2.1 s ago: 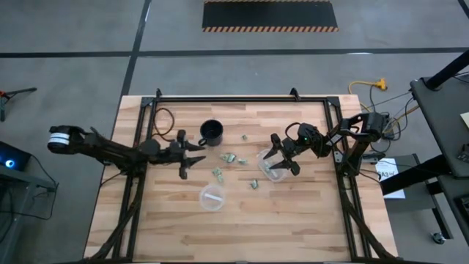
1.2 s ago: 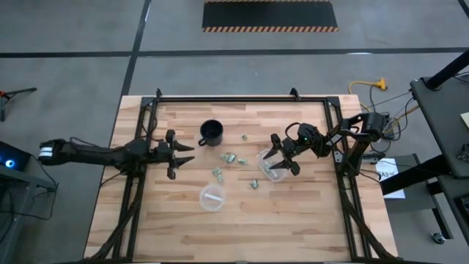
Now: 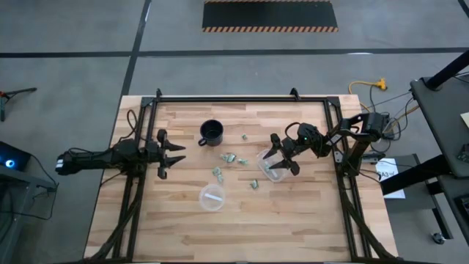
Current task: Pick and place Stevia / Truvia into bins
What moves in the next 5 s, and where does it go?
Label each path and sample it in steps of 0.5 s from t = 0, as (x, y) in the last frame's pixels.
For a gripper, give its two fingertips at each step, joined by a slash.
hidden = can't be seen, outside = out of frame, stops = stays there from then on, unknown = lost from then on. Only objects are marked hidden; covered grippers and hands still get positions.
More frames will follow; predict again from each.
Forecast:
robot's right gripper: (268, 167)/(263, 159) (266, 168)/(261, 160) (262, 169)/(257, 161) (257, 180)/(252, 171) (257, 182)/(253, 172) (256, 189)/(252, 179) (257, 190)/(253, 181) (254, 187)/(253, 184) (252, 185)/(252, 185) (248, 182)/(248, 182) (257, 174)/(256, 174)

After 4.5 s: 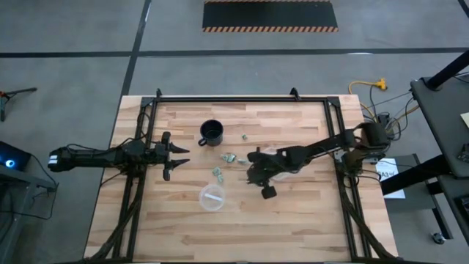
robot's right gripper: (248, 182)/(248, 182) (257, 174)/(256, 174) (265, 162)/(265, 161) (268, 160)/(268, 159) (271, 154)/(271, 154) (270, 155)/(270, 152) (270, 157)/(270, 151) (270, 159)/(270, 150) (262, 154)/(262, 145) (255, 143)/(256, 134) (247, 132)/(248, 124)

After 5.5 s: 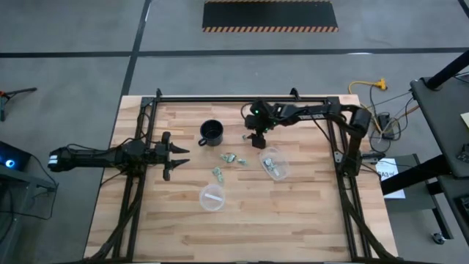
green sweetener packet: (245, 137) (245, 137) (245, 137) hidden hidden (257, 157) (265, 155) (271, 154) (273, 155) stops
robot's right gripper: (247, 138)/(247, 130) (242, 143)/(242, 135) (243, 143)/(242, 136) (243, 140)/(243, 139) (244, 142)/(244, 141) (253, 157)/(253, 157) (265, 158)/(265, 158) (274, 153)/(274, 153) stops

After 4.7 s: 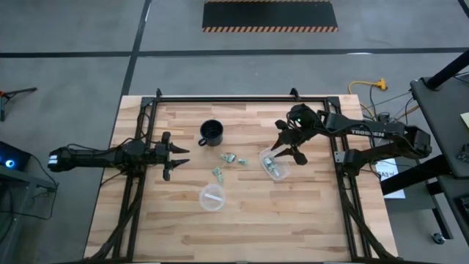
robot's right gripper: (274, 156)/(272, 151) (274, 161)/(272, 157) (273, 169)/(271, 166) (279, 172)/(276, 168) (291, 165)/(289, 160) (305, 169)/(303, 165) (306, 173)/(304, 169) (301, 168)/(300, 165) (298, 169)/(296, 165) stops

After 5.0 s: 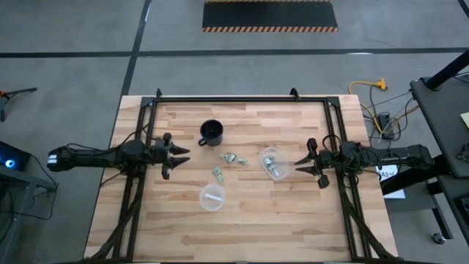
robot's left gripper: (189, 152)/(190, 158) (195, 148)/(195, 155) (210, 150)/(211, 157) (223, 157)/(223, 163) (230, 156)/(229, 163) (234, 155)/(233, 161) stops

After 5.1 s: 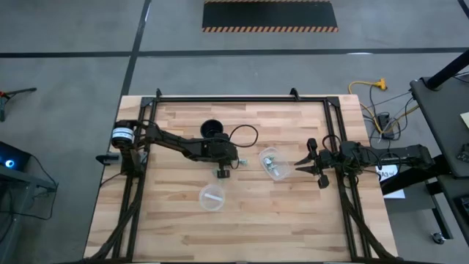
green sweetener packet: hidden hidden (258, 153) (267, 158) (276, 160) (275, 161) (269, 162) stops
robot's left gripper: (234, 157)/(234, 157) (240, 156)/(240, 156) (255, 153)/(255, 153) (268, 157)/(268, 157) (275, 159)/(275, 159) (274, 160)/(275, 161) (274, 156)/(275, 164) (261, 153)/(262, 163) (247, 156)/(247, 165) stops

